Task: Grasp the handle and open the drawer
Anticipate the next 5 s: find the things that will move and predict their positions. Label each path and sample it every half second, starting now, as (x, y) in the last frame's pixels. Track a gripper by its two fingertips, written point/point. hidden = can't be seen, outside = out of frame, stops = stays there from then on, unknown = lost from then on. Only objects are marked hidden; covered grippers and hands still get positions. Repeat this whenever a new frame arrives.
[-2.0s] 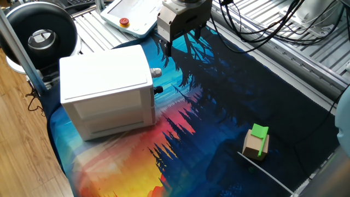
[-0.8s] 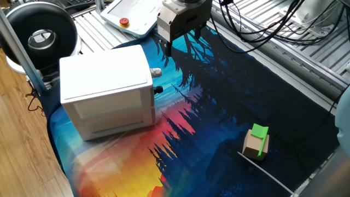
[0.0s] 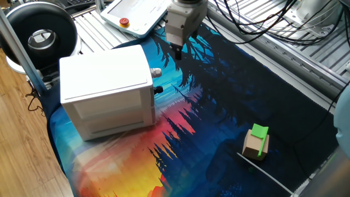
robot gripper: (178, 59)/(194, 38) (182, 57)/(192, 40) (184, 53)/(190, 44) (187, 50)/(188, 47) stops

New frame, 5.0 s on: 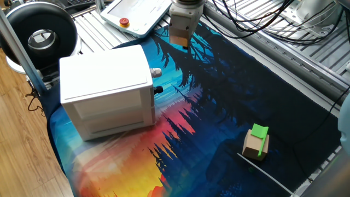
robot gripper: (185, 49)/(186, 45) (182, 55)/(187, 39) (182, 56)/(188, 37) (182, 56)/(188, 37) (182, 56)/(188, 37) (182, 56)/(188, 37) (183, 56)/(188, 36) (184, 55)/(187, 36) (184, 54)/(185, 35) (184, 53)/(184, 35) (184, 53)/(182, 34)

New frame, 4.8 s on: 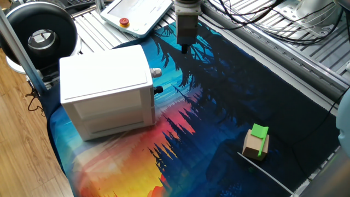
robot gripper: (184, 53)/(183, 34) (183, 52)/(180, 34) (182, 52)/(177, 34) (182, 52)/(176, 35) (188, 52)/(179, 36) (187, 53)/(176, 38) (182, 57)/(171, 42) (174, 63)/(165, 48) (167, 70)/(160, 54) (164, 74)/(157, 58) (162, 77)/(156, 61)

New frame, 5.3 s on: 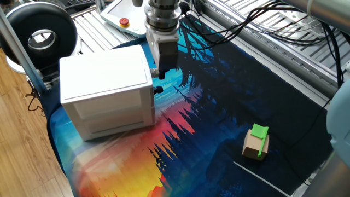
white plastic drawer with gray knob: (110, 84) (110, 84) (110, 84) (110, 84) (110, 84) (110, 84) (111, 84) (111, 84) (114, 84) (118, 83) (122, 82)
robot gripper: (161, 78)/(156, 62) (162, 80)/(156, 64) (162, 82)/(156, 65) (162, 82)/(156, 65) (161, 82)/(156, 66) (160, 79)/(157, 70) (160, 78)/(157, 71) (160, 78)/(157, 71) (163, 77)/(160, 70) (167, 76)/(164, 70) (172, 76)/(168, 69)

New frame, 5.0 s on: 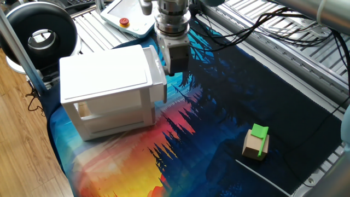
white plastic drawer with gray knob: (122, 82) (128, 81) (132, 80) (138, 79) (143, 78) stops
robot gripper: (172, 76)/(168, 69) (177, 75)/(174, 68) (182, 74)/(178, 67) (187, 72)/(184, 66) (192, 71)/(189, 64) (195, 71)/(191, 63) (198, 74)/(189, 59) (199, 73)/(191, 57) (203, 67)/(196, 51) (203, 59)/(199, 43) (196, 56)/(201, 39)

